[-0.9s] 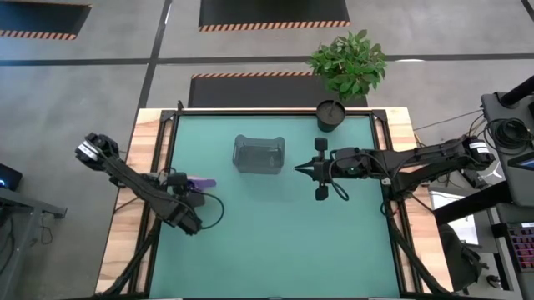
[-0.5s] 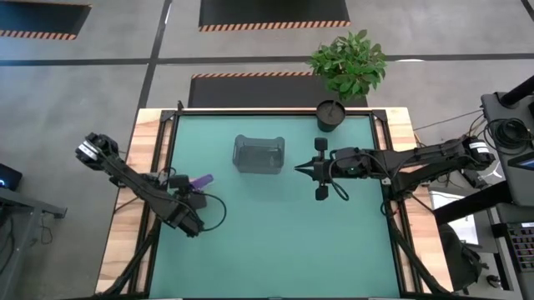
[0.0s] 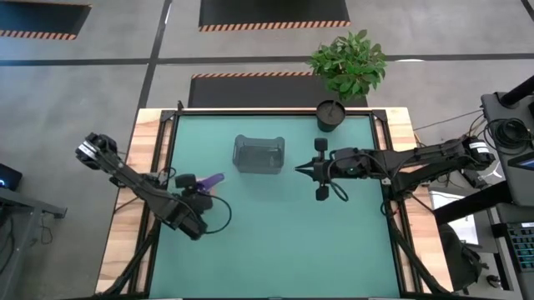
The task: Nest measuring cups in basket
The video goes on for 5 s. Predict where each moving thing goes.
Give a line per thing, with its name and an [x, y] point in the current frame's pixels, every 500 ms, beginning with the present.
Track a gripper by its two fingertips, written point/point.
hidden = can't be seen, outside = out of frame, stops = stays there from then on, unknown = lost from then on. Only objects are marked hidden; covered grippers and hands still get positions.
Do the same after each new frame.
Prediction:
stack of nested colorful measuring cups: [203, 185] [245, 160] [259, 149] stops
robot's left gripper: [202, 196]/[203, 200] [237, 168]/[237, 172] [253, 153]/[252, 157] [252, 154]/[250, 158] [252, 157]/[251, 160] [252, 155]/[251, 161] [251, 155]/[249, 162] [252, 155]/[250, 162] [244, 171]/[243, 176] [217, 167]/[217, 168] [209, 168]/[209, 168]
robot's right gripper: [295, 169]/[295, 169] [295, 169]/[295, 169] [296, 169]/[296, 169] [296, 169]/[296, 169] [296, 169]/[296, 169] [296, 169]/[296, 169] [296, 169]/[296, 169] [297, 170]/[297, 170] [314, 171]/[314, 171] [326, 169]/[326, 169] [337, 169]/[337, 169]

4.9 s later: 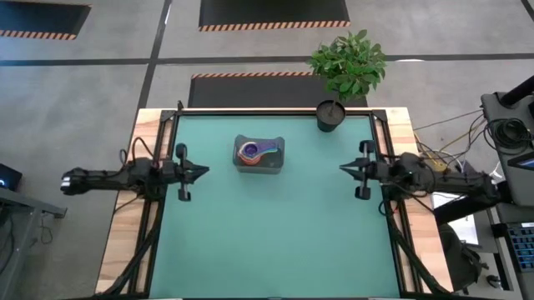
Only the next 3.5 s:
robot's right gripper: [336, 168]/[336, 168] [338, 175]/[338, 175] [335, 179]/[335, 179] stops

